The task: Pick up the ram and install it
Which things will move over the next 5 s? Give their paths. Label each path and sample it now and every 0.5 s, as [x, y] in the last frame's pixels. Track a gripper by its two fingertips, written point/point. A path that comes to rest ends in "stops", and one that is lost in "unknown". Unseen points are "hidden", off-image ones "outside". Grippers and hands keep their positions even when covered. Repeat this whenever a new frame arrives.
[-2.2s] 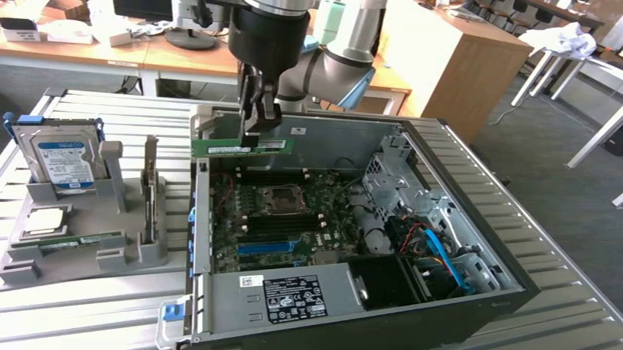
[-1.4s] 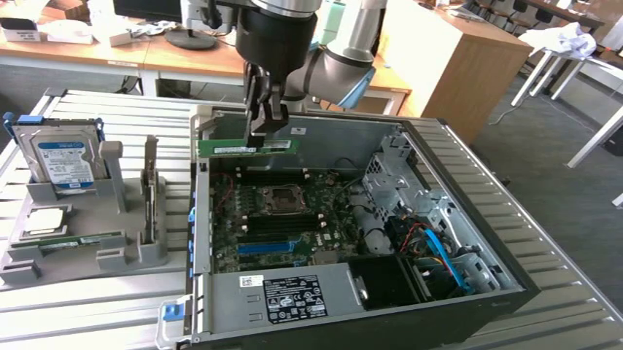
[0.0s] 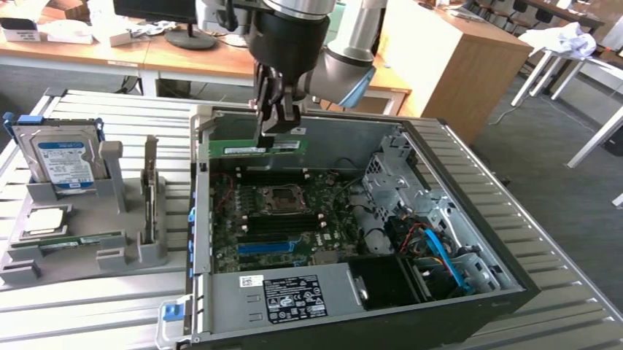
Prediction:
green RAM stick: [258, 148] [261, 148] [264, 149] [267, 149] [270, 149] [273, 149] [275, 149] [278, 149] [281, 149] [285, 149] [289, 149]
gripper: [262, 144]/[262, 145] [266, 144]/[266, 145] [269, 144]/[269, 145] [273, 145]/[273, 145] [276, 145]/[276, 146] [279, 145]/[279, 146] [282, 145]/[282, 146] [285, 145]/[285, 146] [288, 145]/[288, 146] [291, 145]/[291, 146] [295, 145]/[295, 146]

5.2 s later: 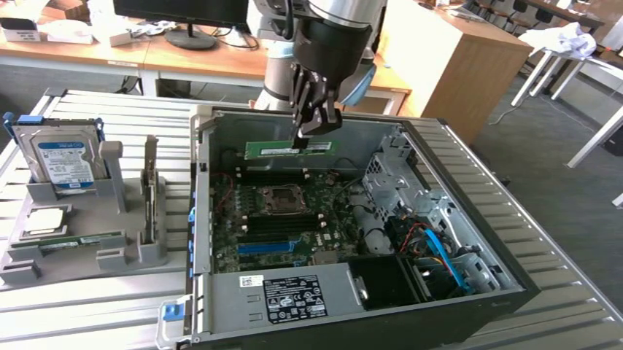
green RAM stick: [290, 149] [294, 149] [298, 149] [302, 150] [307, 149] [312, 147] [318, 146] [323, 144] [329, 143] [335, 142] [335, 142]
gripper: [297, 145]/[297, 146] [301, 146]/[301, 147] [305, 146]/[306, 147] [310, 146]/[310, 147] [315, 146]/[315, 147] [324, 146]/[325, 147] [328, 143]/[328, 144] [330, 141]/[331, 141] [336, 139]/[337, 140] [341, 138]/[341, 139] [341, 138]/[342, 139]

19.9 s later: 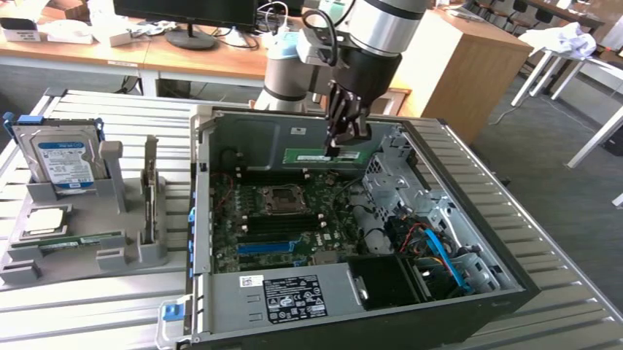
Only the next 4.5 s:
green RAM stick: [322, 157] [319, 158] [316, 160] [313, 162] [311, 163] stops
gripper: [329, 154]/[329, 155] [325, 154]/[326, 155] [322, 154]/[322, 155] [320, 155]/[320, 155] [318, 161]/[318, 162] stops

